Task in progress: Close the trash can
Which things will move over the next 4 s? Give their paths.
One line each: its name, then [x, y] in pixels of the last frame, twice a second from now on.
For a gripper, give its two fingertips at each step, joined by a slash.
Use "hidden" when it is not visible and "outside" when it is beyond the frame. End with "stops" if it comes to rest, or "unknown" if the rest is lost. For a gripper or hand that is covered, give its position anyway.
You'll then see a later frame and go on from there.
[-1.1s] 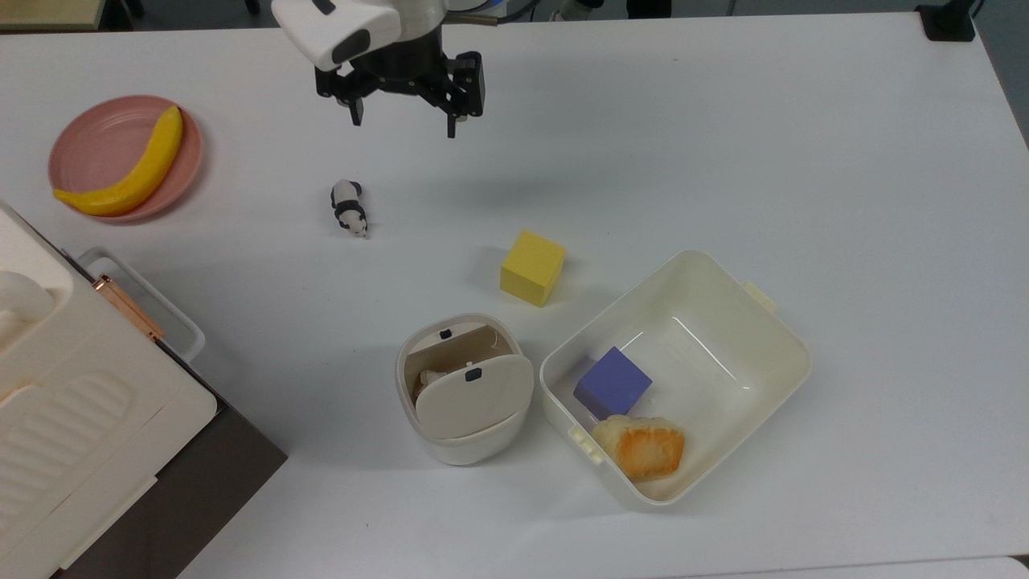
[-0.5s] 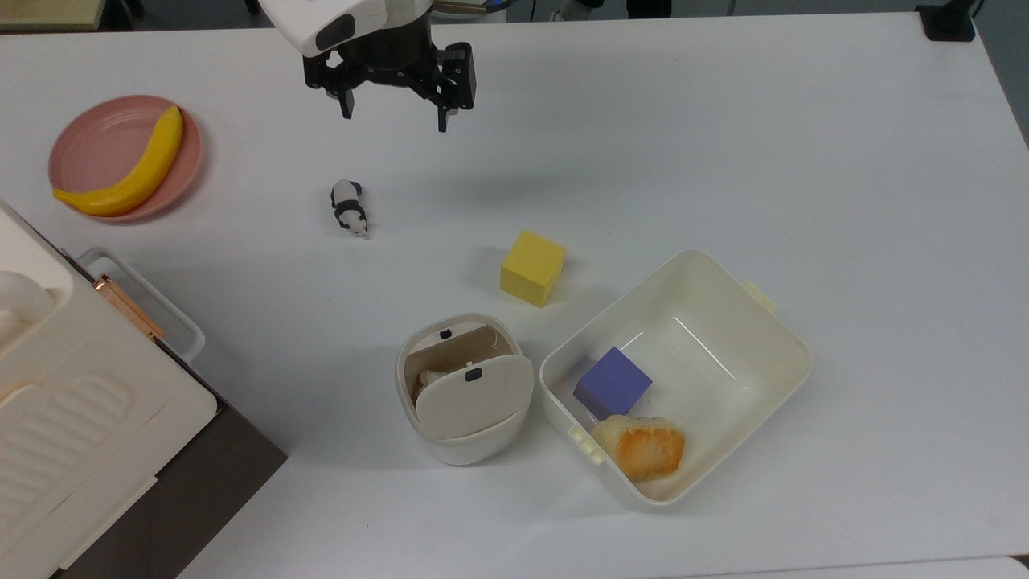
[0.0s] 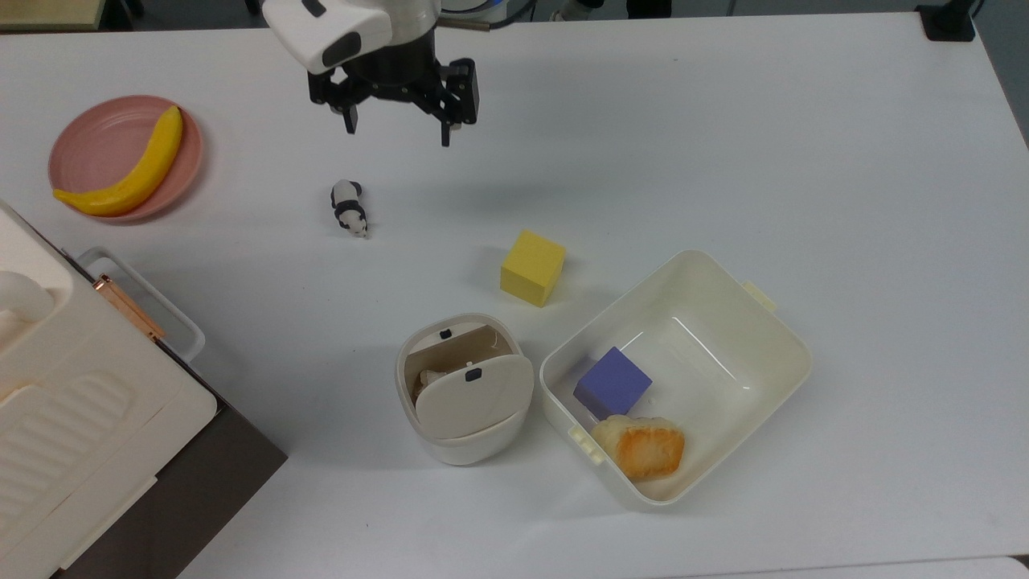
white trash can lid: [474, 397] [474, 397] [474, 397] [474, 397] [474, 397] [471, 393] [459, 376] stops
gripper: [358, 128]/[444, 140] [379, 191]/[454, 199] [397, 276]/[401, 277] [394, 332]/[395, 332] [459, 401]/[460, 401] [478, 398]/[479, 398] [468, 366]/[469, 366] [463, 365]/[464, 365] [452, 295]/[477, 296]

